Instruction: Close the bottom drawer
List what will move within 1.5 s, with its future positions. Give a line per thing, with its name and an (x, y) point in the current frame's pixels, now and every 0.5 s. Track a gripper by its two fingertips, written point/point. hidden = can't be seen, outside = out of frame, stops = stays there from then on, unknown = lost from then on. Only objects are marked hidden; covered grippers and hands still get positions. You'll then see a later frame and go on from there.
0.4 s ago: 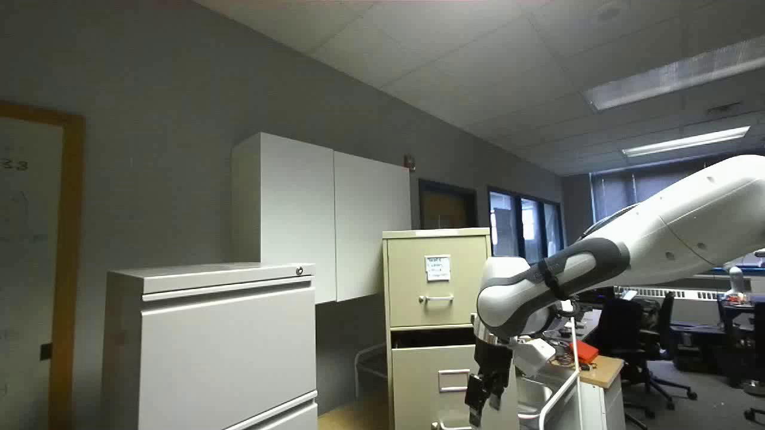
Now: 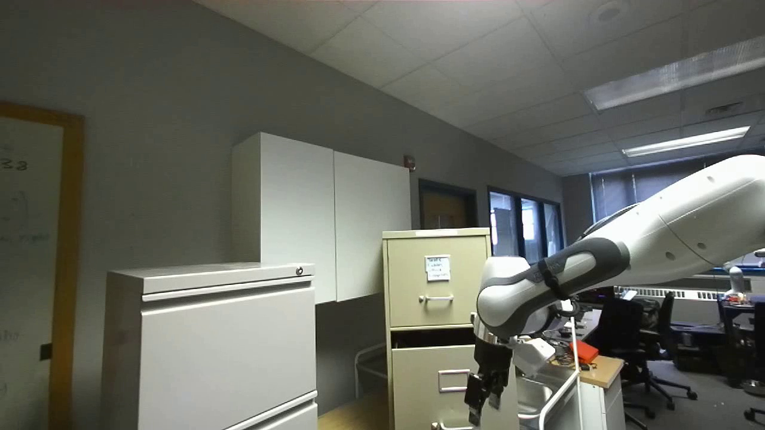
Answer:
gripper: (495, 408)/(476, 423) (495, 408)/(476, 423) (490, 403)/(476, 428) (474, 375)/(471, 386)

